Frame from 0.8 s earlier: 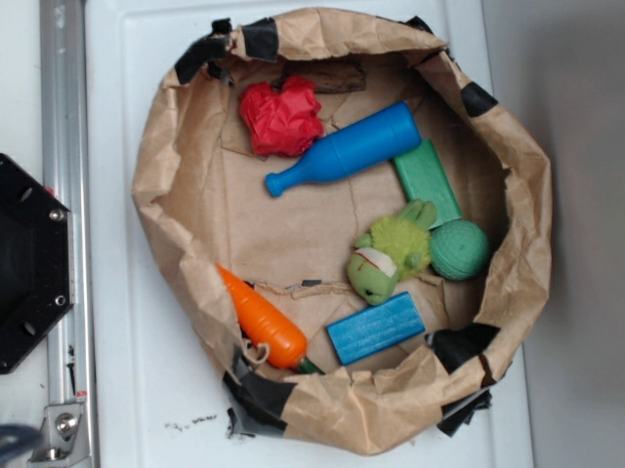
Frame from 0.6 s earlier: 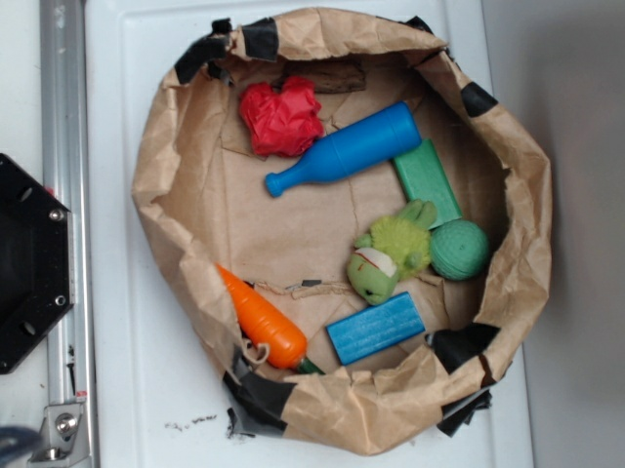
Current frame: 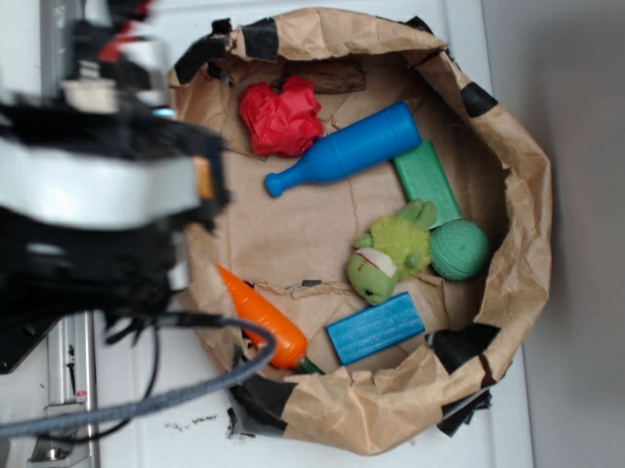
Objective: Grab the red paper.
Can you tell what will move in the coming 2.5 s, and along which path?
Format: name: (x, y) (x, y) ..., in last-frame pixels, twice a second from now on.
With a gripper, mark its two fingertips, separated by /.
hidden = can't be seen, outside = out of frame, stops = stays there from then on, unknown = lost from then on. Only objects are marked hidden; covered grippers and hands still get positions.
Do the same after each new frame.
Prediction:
black robot gripper: (156, 146)/(151, 252) (280, 136)/(265, 230) (288, 121)/(274, 211) (296, 106)/(282, 191) (309, 95)/(295, 175) (330, 87)/(314, 166)

